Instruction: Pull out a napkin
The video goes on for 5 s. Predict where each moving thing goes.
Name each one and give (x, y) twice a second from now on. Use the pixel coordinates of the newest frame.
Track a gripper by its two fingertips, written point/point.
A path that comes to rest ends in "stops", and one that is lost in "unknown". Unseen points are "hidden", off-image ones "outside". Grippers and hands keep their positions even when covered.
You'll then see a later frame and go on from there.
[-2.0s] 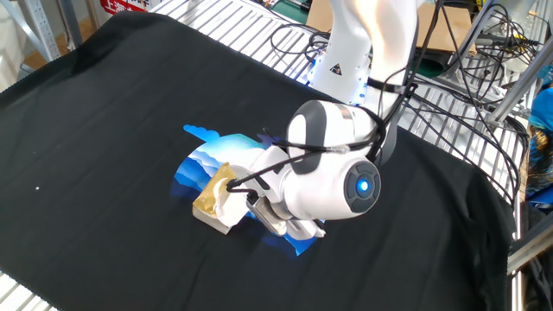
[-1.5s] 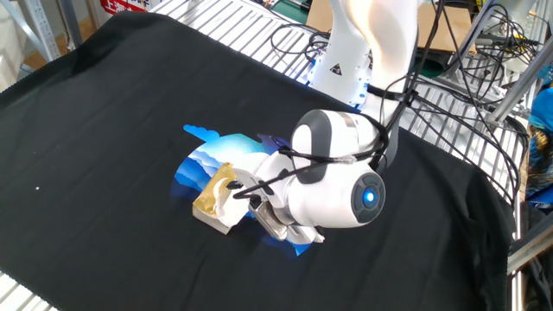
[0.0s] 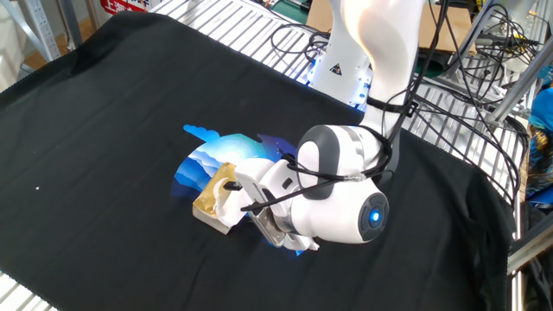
white napkin: (231, 203) (231, 203) (231, 203) (231, 203) (230, 203) (228, 203) (227, 202) (227, 200) (228, 195) stops
gripper: (227, 189)/(248, 218) (226, 191)/(246, 219) (226, 191)/(246, 220) (226, 192)/(246, 220) (226, 192)/(246, 220) (226, 192)/(246, 220) (235, 207)/(235, 207) (236, 204)/(236, 204) (238, 198)/(238, 198) (238, 192)/(238, 192) (236, 186)/(236, 186)

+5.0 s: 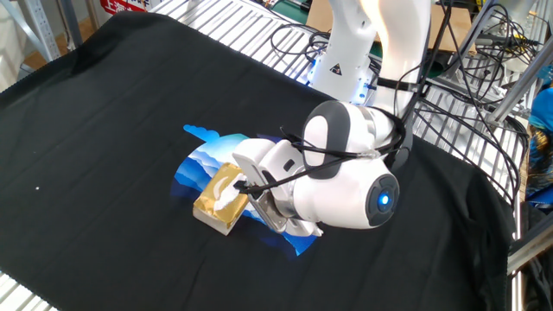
white napkin: (230, 192) (230, 193) (229, 191) (228, 189) (226, 187) (225, 186) (224, 183) (220, 178) (212, 173) (206, 168) (199, 166)
gripper: (237, 187)/(237, 187) (236, 185)/(236, 185) (232, 174)/(232, 174) (230, 170)/(230, 170) (225, 163)/(225, 163) (222, 161)/(222, 161) (218, 155)/(218, 155) (218, 149)/(218, 149) (214, 142)/(214, 142) (208, 137)/(208, 137) (198, 134)/(198, 134)

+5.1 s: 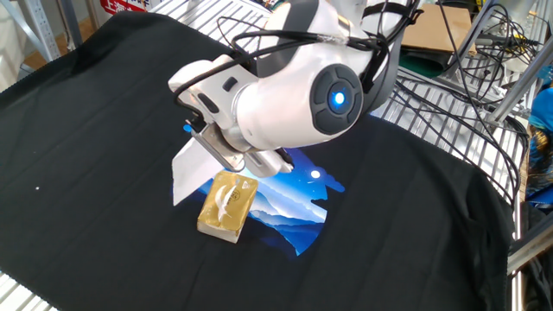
white napkin: (197, 166) (196, 165) (196, 164) (194, 164) (190, 162) (185, 161) (180, 161) (179, 159) (182, 155) (183, 150) (181, 148)
gripper: (195, 133)/(195, 133) (194, 133)/(194, 133) (194, 133)/(194, 133) (192, 132)/(192, 132) (185, 129)/(185, 129) (181, 130)/(181, 130) (178, 130)/(178, 130) (175, 131)/(175, 131) (183, 125)/(183, 125) stops

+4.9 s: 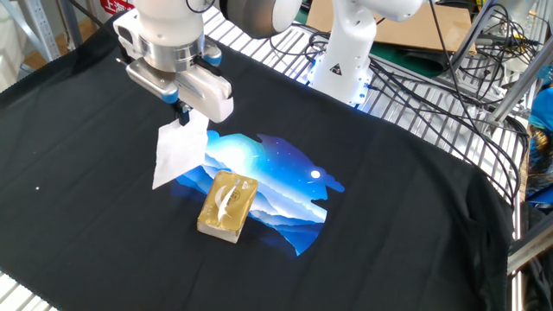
white napkin: (181, 147) (183, 150) (181, 150) (181, 151) (180, 151) (180, 151) (180, 152) (179, 152) (178, 152) (188, 198) (186, 198)

